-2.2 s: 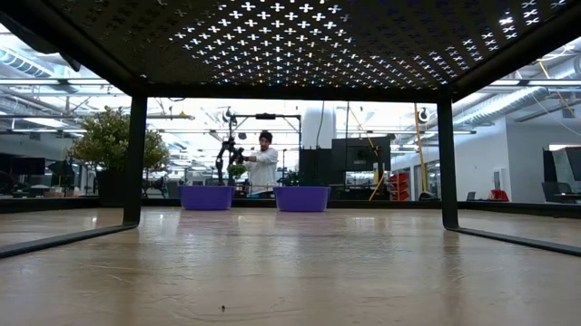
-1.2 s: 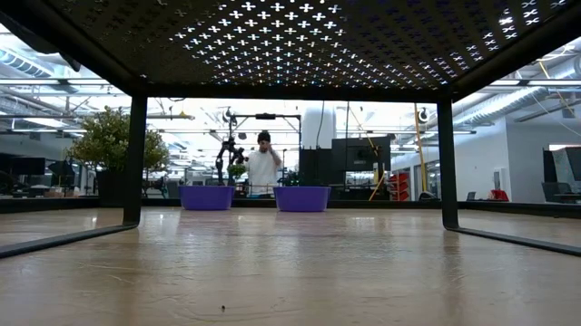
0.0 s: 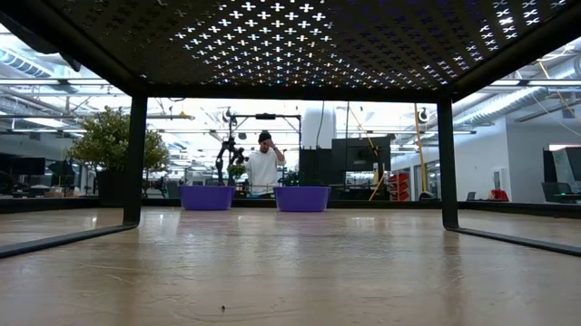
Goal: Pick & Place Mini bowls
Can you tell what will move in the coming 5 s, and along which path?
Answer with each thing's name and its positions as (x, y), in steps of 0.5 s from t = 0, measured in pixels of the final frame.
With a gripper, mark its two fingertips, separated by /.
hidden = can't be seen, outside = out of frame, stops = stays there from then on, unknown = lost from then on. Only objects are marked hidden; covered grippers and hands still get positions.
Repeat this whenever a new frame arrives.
purple mini bowl: (206, 197) (206, 197) (206, 197) (206, 197) (205, 197) (204, 194) (205, 176) (231, 116) hidden hidden hidden
left gripper: outside outside (198, 121)/(208, 116) (210, 169)/(220, 169) (203, 192)/(211, 187) (197, 207)/(203, 199) (198, 191)/(203, 186) (221, 135)/(227, 132) outside outside outside

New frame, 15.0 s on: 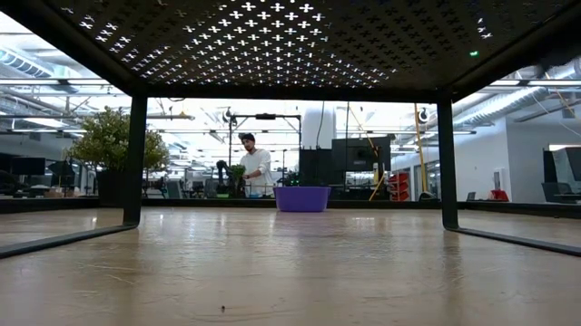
purple mini bowl: (301, 198) (301, 198) (303, 198) (308, 198) (308, 198) (308, 198) (311, 199) (314, 199) (316, 199) (316, 198) (316, 192)
right gripper: outside (332, 122)/(343, 130) (314, 181)/(329, 185) (315, 195)/(325, 198) (315, 195)/(329, 198) (316, 195)/(333, 198) (321, 196)/(332, 198) (325, 197)/(332, 198) (326, 197)/(332, 198) (326, 195)/(332, 196) (327, 185)/(333, 187)

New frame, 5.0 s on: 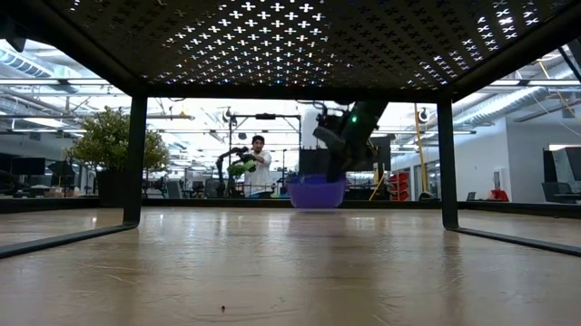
purple mini bowl: (316, 192) (314, 122) hidden hidden hidden hidden hidden hidden hidden hidden hidden
right gripper: (327, 185)/(333, 187) (323, 118)/(329, 120) outside outside outside outside outside outside outside outside outside

